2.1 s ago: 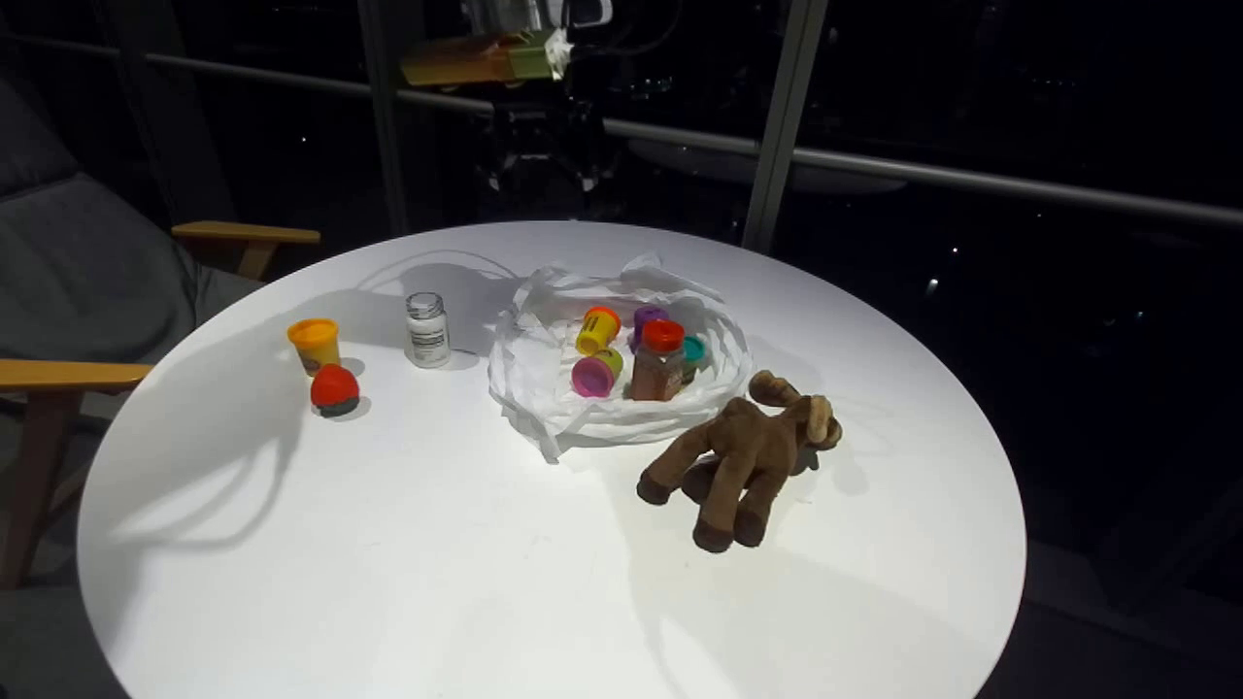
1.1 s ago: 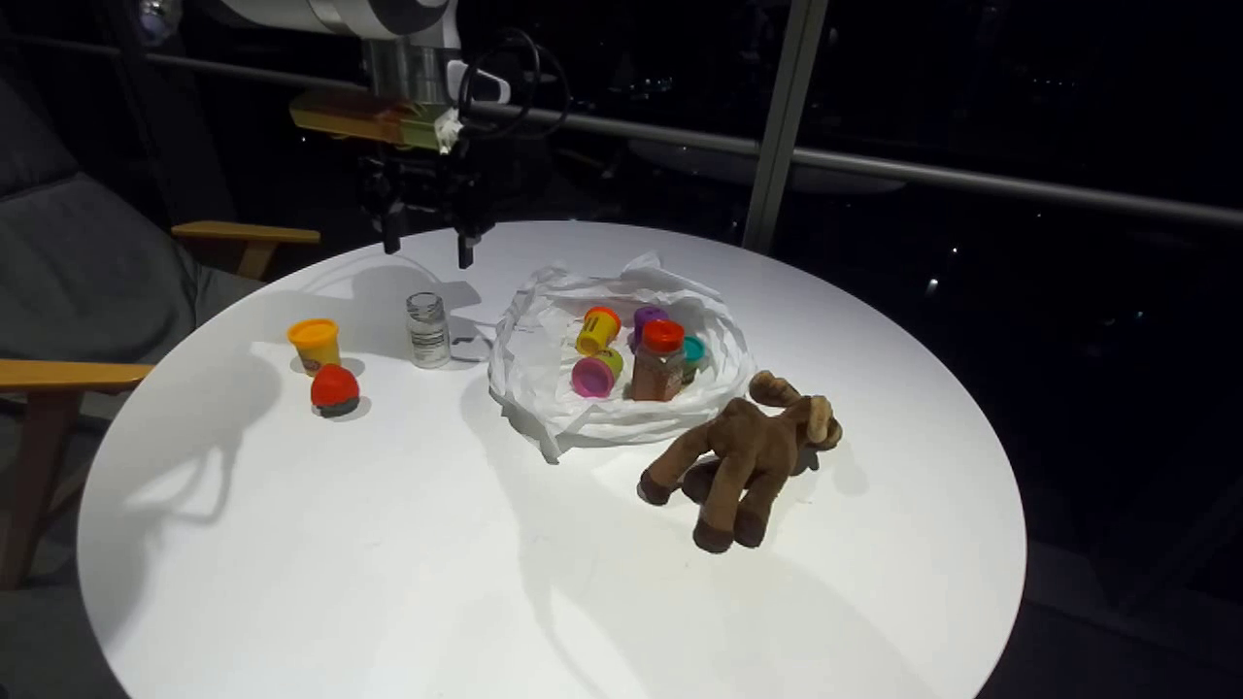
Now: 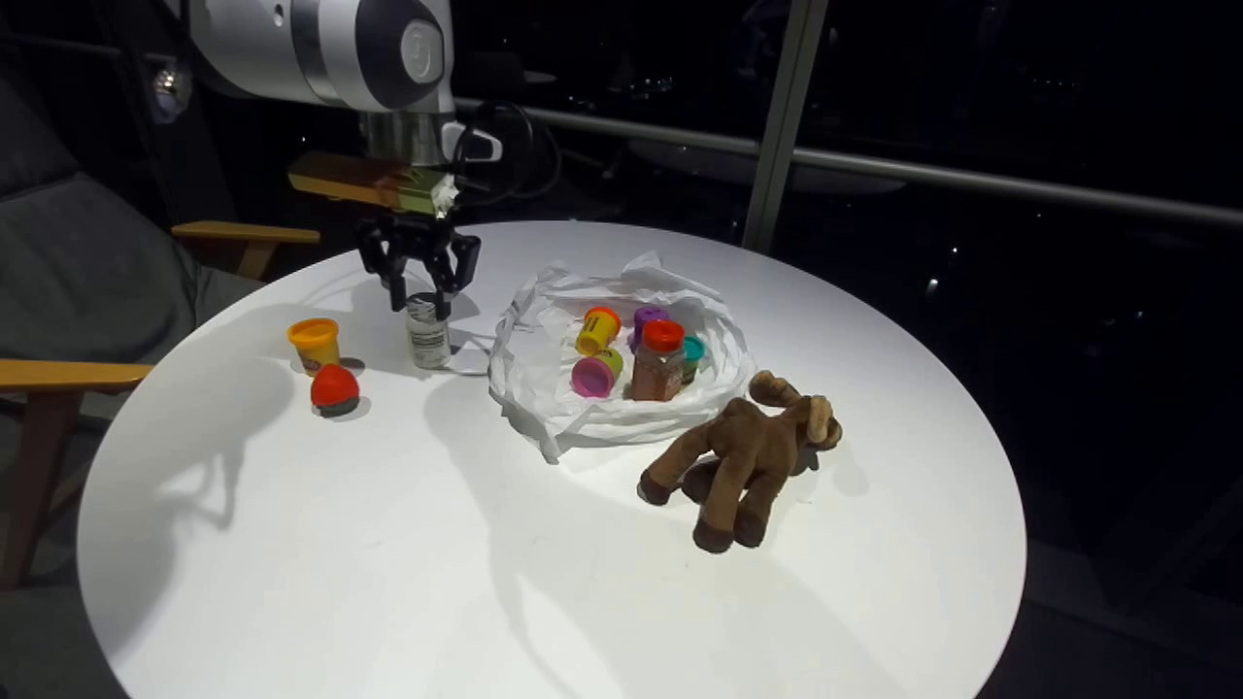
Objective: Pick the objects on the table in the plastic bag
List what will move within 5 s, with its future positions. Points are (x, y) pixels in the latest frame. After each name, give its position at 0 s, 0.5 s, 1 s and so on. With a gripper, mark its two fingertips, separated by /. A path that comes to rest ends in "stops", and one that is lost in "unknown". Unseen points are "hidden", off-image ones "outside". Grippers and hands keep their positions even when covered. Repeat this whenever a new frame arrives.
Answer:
small clear jar with white label: (427, 330) (477, 279) (519, 239) (511, 274) (502, 308) (497, 325) (498, 324) (499, 324) (500, 325) (510, 330) (537, 341)
gripper: (444, 316)/(402, 308) (466, 295)/(433, 291) (544, 219)/(511, 219) (572, 275)/(538, 273) (526, 321)/(495, 317) (509, 317)/(480, 312) (510, 314)/(483, 308) (508, 315)/(482, 309) (509, 314)/(483, 308) (522, 318)/(484, 310) (551, 316)/(503, 308)

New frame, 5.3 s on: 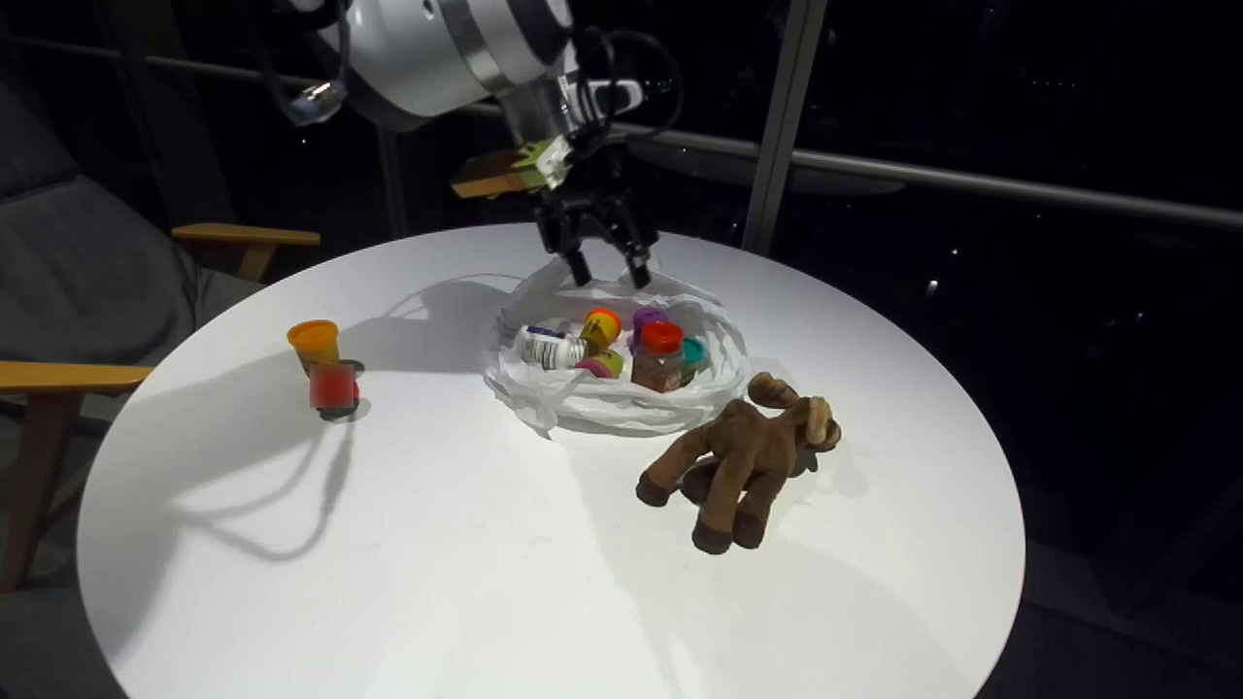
gripper: (646, 281)/(590, 281) (753, 109)/(666, 134) (573, 28)/(478, 31) (412, 121)/(316, 110) (308, 198)/(204, 188) (304, 234)/(204, 226) (317, 270)/(222, 267) (329, 305)/(237, 305) (330, 334)/(238, 337) (350, 327)/(263, 335) (371, 334)/(287, 345)

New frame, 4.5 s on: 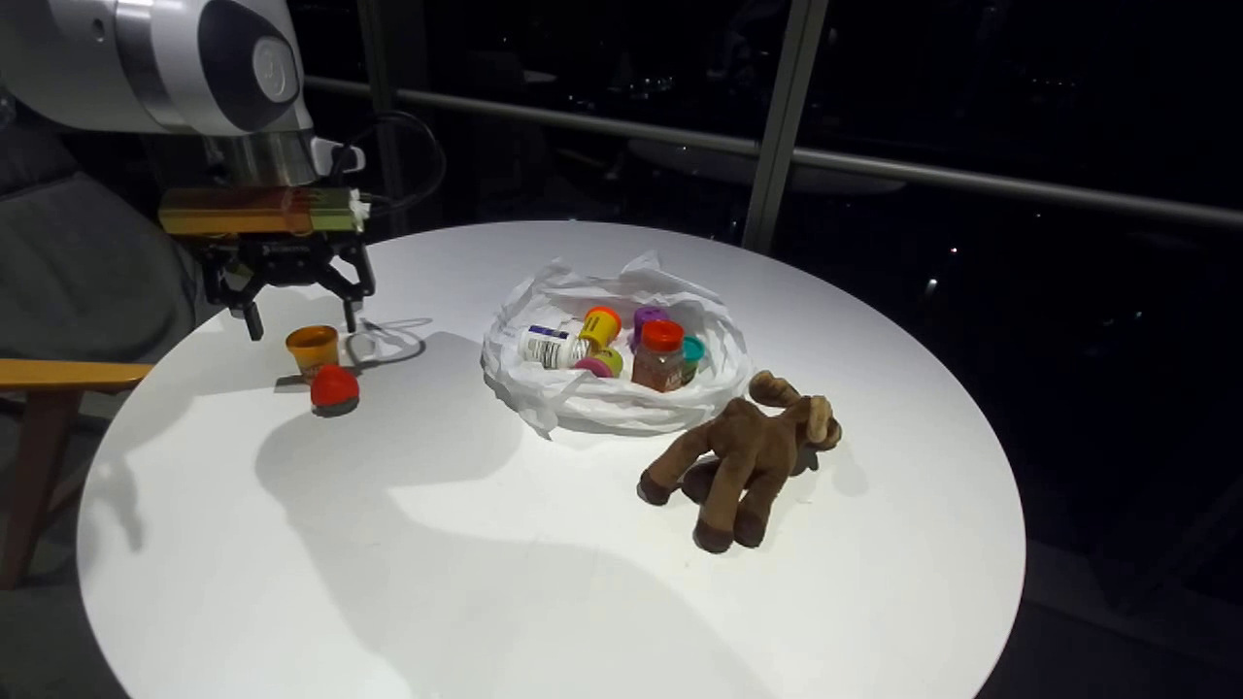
yellow Play-Doh tub with yellow-orange lid: (315, 351) (318, 351) (344, 343) (432, 297) (561, 266) (643, 317) (682, 322) (661, 303) (648, 295) (643, 324) (638, 358)
gripper: (349, 327)/(262, 335) (369, 333)/(286, 344) (364, 349)/(318, 355) (457, 284)/(419, 292) (585, 269)/(548, 277) (673, 322)/(635, 330) (708, 328)/(671, 333) (677, 300)/(642, 305) (673, 302)/(638, 307) (670, 303)/(633, 309) (680, 289)/(612, 301)

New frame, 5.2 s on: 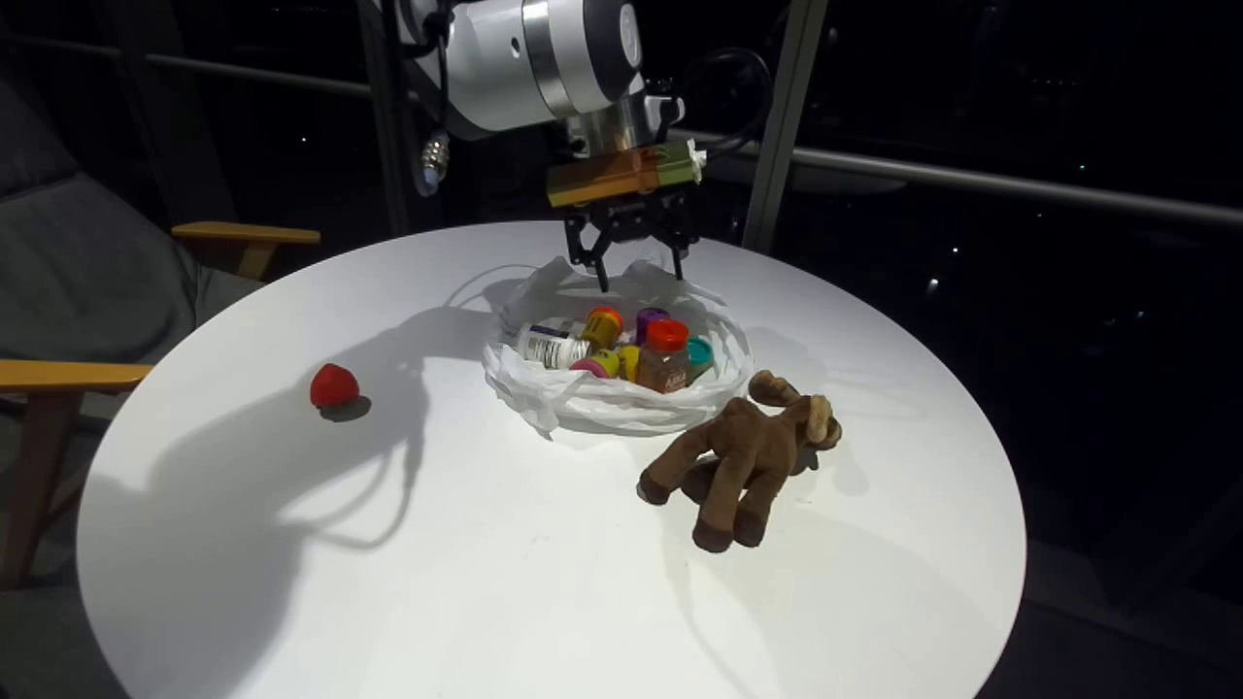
red toy strawberry: (334, 390) (334, 390) (334, 390) (334, 390) (334, 390) (338, 389) (370, 365) (462, 322) (582, 301) (618, 340) (620, 340)
gripper: (678, 277)/(610, 290) (598, 237)/(523, 242) (446, 285)/(364, 282) (388, 355)/(309, 348) (369, 382)/(289, 376) (355, 392)/(313, 389) (363, 389)/(320, 388) (479, 302)/(439, 303) (612, 295)/(569, 296) (656, 259)/(586, 257) (727, 235)/(639, 233)

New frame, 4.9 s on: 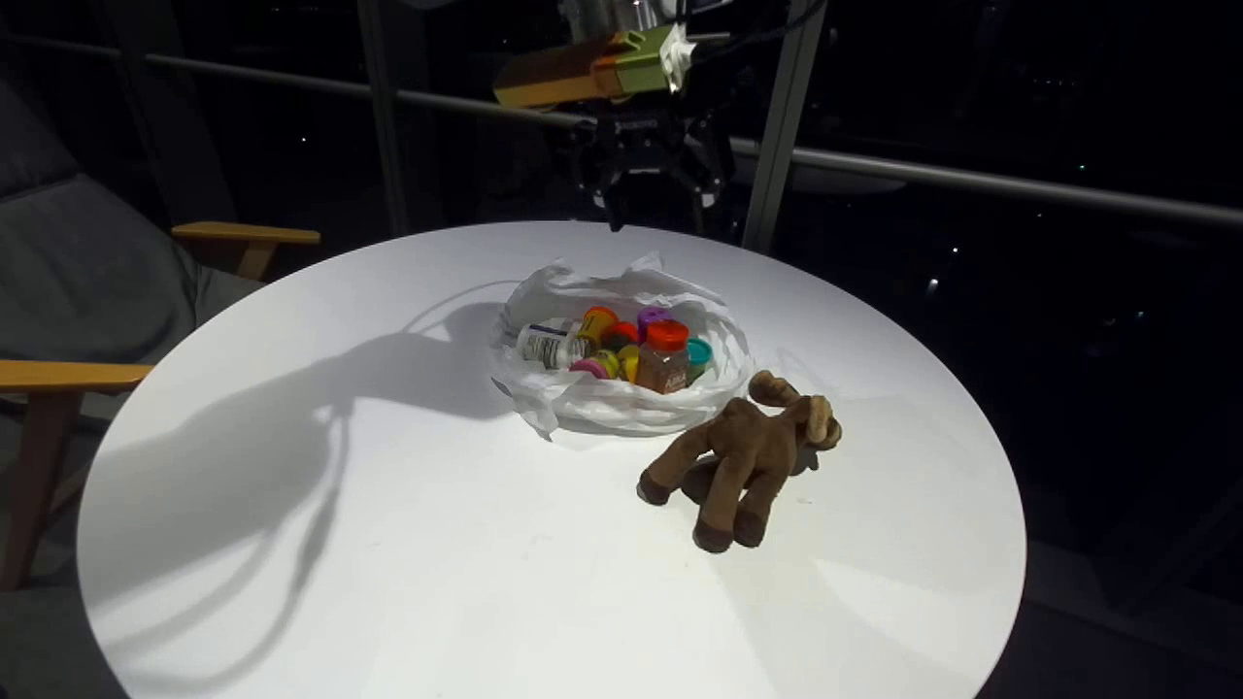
brown plush moose: (744, 456) (744, 456) (744, 456) (744, 456) (755, 429) (743, 356) (648, 275) (584, 236) (580, 280) (590, 313) (602, 322)
gripper: (707, 229)/(626, 229) (772, 330)/(670, 311) (770, 415)/(683, 374) (790, 452)/(712, 413) (776, 453)/(741, 435) (780, 313)/(770, 311) (638, 187)/(629, 188) (582, 241)/(574, 240) (563, 262)/(556, 260) (611, 305)/(604, 304) (623, 312)/(610, 312)

